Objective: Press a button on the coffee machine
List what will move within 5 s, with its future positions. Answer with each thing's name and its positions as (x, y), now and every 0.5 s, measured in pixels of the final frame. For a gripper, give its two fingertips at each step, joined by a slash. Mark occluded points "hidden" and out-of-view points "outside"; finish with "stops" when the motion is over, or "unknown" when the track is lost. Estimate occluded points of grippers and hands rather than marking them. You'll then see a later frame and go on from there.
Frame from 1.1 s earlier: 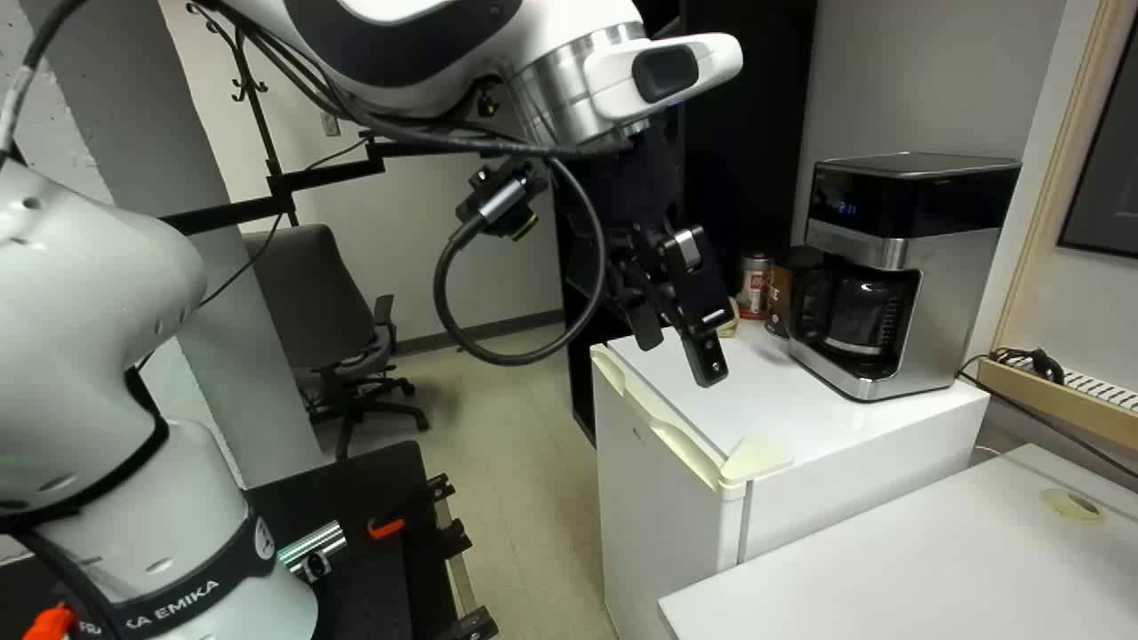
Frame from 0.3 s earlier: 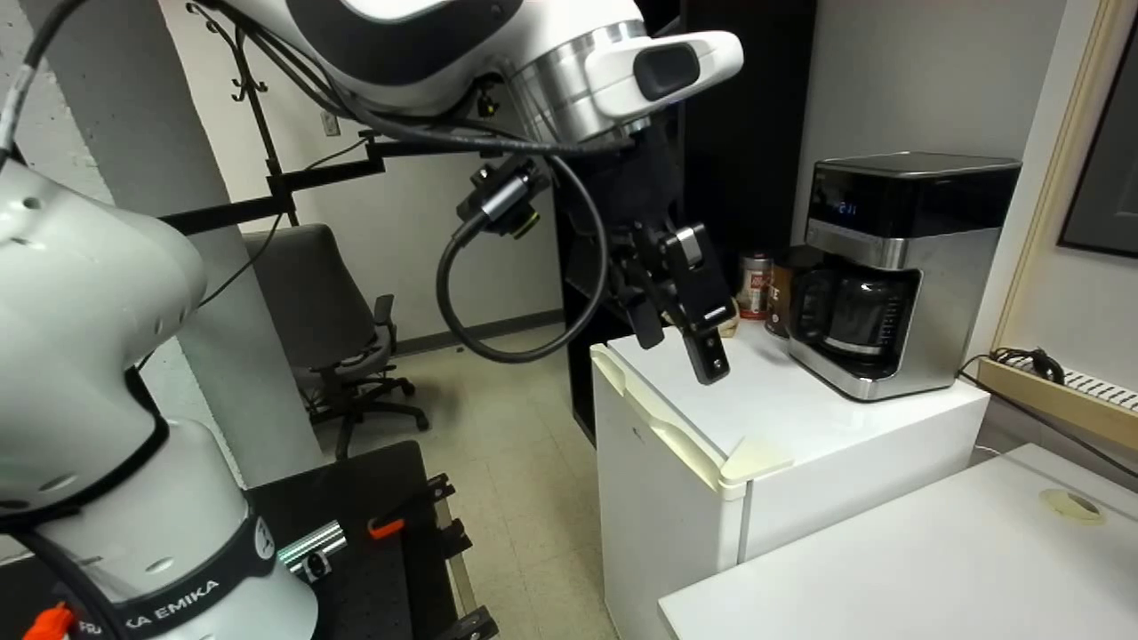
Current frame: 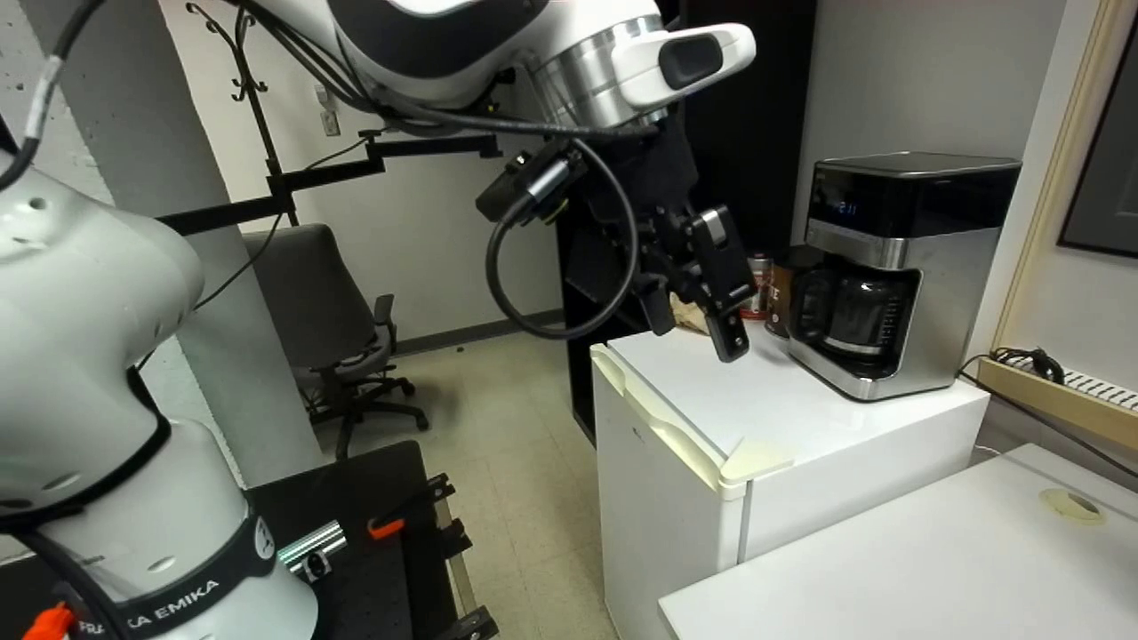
gripper: (734, 359)/(670, 335) (781, 321)/(717, 317) (798, 300)/(778, 304) (827, 279)/(826, 279) (846, 260)/(845, 260) (845, 254)/(844, 254) (824, 248)/(824, 248) (815, 241)/(814, 242) (807, 238)/(806, 239) stops

